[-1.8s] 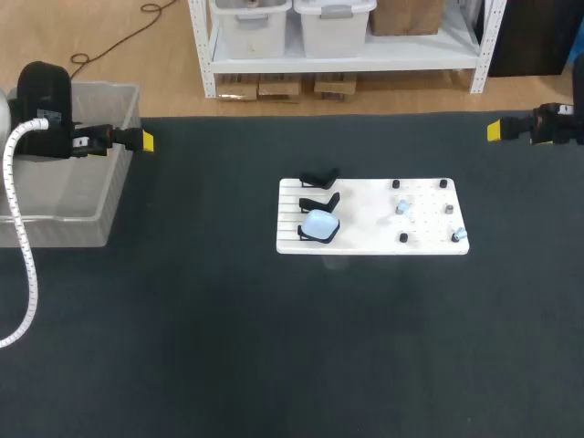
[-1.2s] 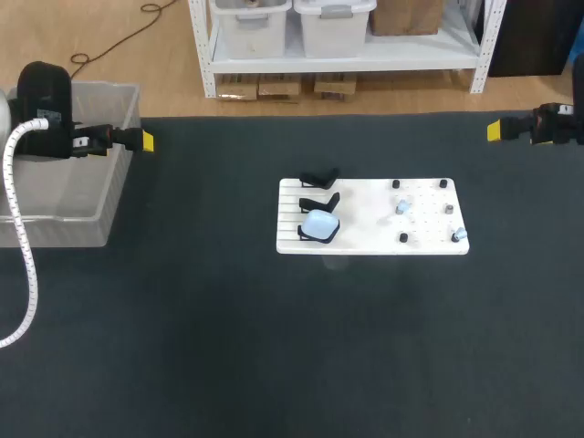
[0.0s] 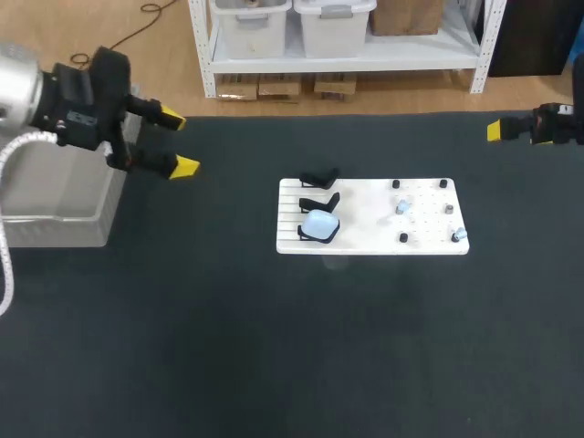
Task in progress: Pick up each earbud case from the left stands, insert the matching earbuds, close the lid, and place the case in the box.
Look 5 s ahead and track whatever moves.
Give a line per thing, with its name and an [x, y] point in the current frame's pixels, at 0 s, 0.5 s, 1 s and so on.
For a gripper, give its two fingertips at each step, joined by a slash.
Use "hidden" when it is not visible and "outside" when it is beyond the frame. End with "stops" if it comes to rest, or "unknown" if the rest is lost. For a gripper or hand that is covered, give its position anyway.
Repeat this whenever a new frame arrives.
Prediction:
robot's left gripper: [182, 125]/[194, 166] [225, 147]/[228, 192] [248, 176]/[244, 218] [264, 193]/[262, 234] [283, 205]/[282, 240] [302, 203]/[300, 239] [308, 206]/[307, 240] [311, 209]/[310, 240] [314, 212]/[314, 239] [317, 212]/[317, 238] [317, 215]/[317, 225]

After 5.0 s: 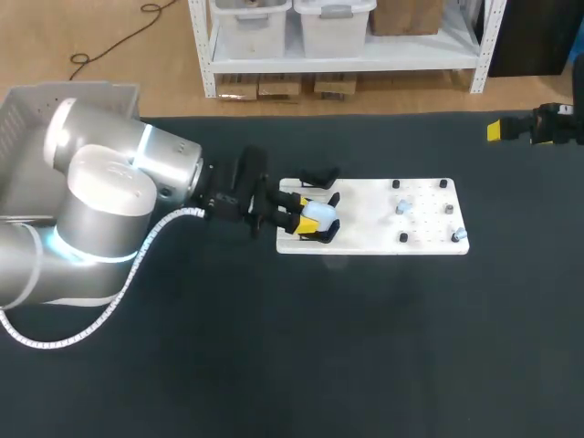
light blue earbud case: [318, 216] [305, 185] [301, 186] [301, 186] [305, 187] [307, 190] stops
robot's left gripper: [317, 215]/[317, 225] [306, 185]/[305, 195] [299, 185]/[299, 196] [300, 185]/[300, 196] [307, 186]/[307, 198] [308, 186]/[307, 197] [309, 191]/[308, 202] stops
robot's right gripper: [491, 136]/[531, 139] [491, 136]/[531, 139] [491, 136]/[531, 139] [491, 136]/[531, 139] [478, 143]/[518, 142] [434, 164]/[472, 154] [386, 189]/[427, 173] [355, 208]/[398, 189] [328, 213]/[372, 192] [312, 206]/[356, 186] [311, 202]/[354, 184]

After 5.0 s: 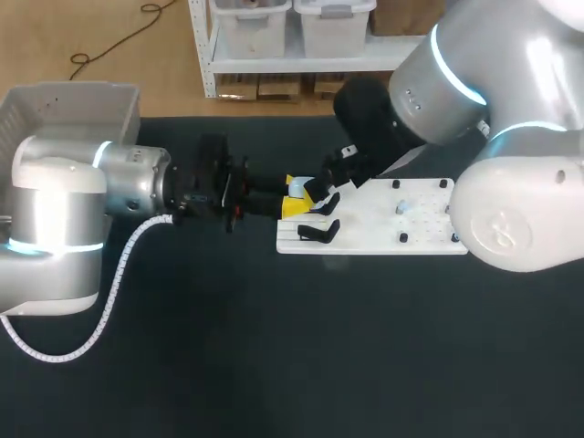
robot's right gripper: [311, 202]/[354, 184] [313, 200]/[356, 182] [311, 186]/[356, 168] [360, 183]/[408, 156] [408, 215]/[462, 189] [444, 237]/[486, 221] [456, 245]/[485, 231] [457, 240]/[480, 229] stops

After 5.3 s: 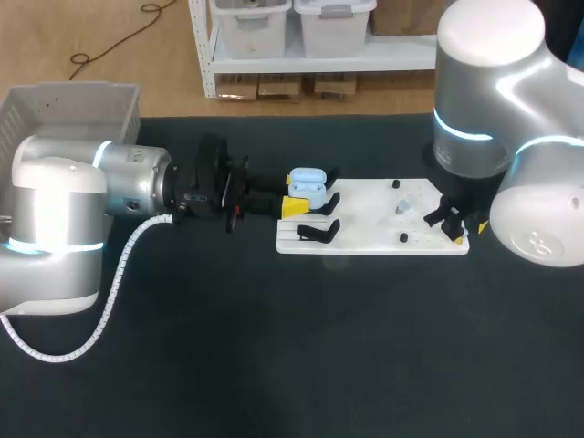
light blue earbud case: [308, 188] [308, 188] [308, 188] [308, 188] [308, 188] [308, 188] [308, 188] [312, 192] [317, 199] [320, 202] [321, 202]
light blue earbud: hidden hidden [459, 209] [409, 181] [382, 168] [357, 166] [353, 169] [350, 170] [345, 174] [333, 187] [330, 190]
robot's left gripper: [309, 191]/[308, 202] [309, 191]/[308, 202] [309, 191]/[308, 202] [309, 191]/[308, 202] [309, 191]/[308, 202] [309, 191]/[308, 202] [309, 191]/[308, 202] [314, 193]/[312, 205] [318, 202]/[317, 214] [322, 203]/[321, 215] [323, 204]/[322, 216]
robot's right gripper: [459, 240]/[474, 231] [462, 239]/[470, 234] [455, 220]/[464, 216] [409, 184]/[420, 181] [381, 176]/[391, 171] [355, 173]/[367, 171] [353, 174]/[364, 174] [349, 174]/[360, 174] [343, 180]/[354, 180] [332, 191]/[342, 191] [329, 194]/[339, 195]

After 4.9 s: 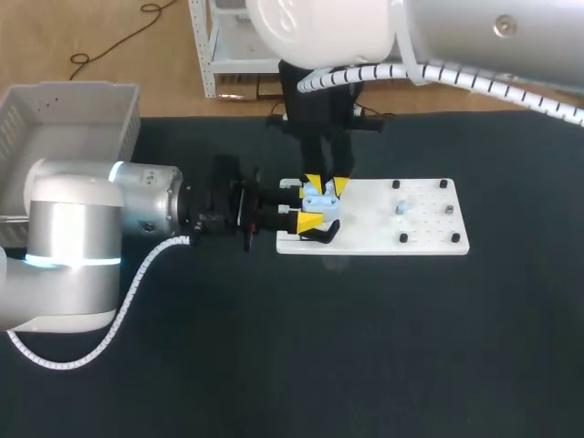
robot's right gripper: [329, 193]/[339, 194] [330, 198]/[340, 199] [327, 199]/[337, 200] [327, 200]/[337, 201] [329, 201]/[340, 202] [329, 202]/[340, 203] [316, 200]/[344, 203] [316, 177]/[346, 180] [367, 170]/[408, 176] [417, 165]/[453, 173] [414, 177]/[448, 183]

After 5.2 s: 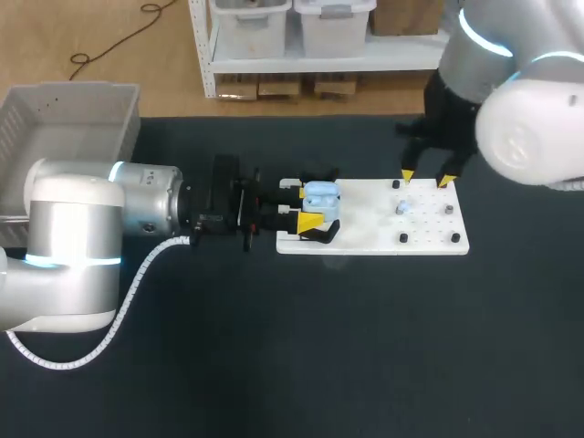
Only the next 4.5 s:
light blue earbud: [402, 206] [402, 206] [402, 206] [402, 206] [403, 206] [403, 206] [403, 206] [405, 206] [406, 194] [405, 171]
robot's right gripper: [410, 180]/[438, 184] [396, 195]/[425, 197] [394, 204]/[419, 206] [395, 207]/[417, 210] [396, 209]/[416, 212] [398, 208]/[416, 211] [399, 210]/[414, 212] [400, 210]/[410, 211] [402, 199]/[412, 200] [397, 170]/[408, 170]

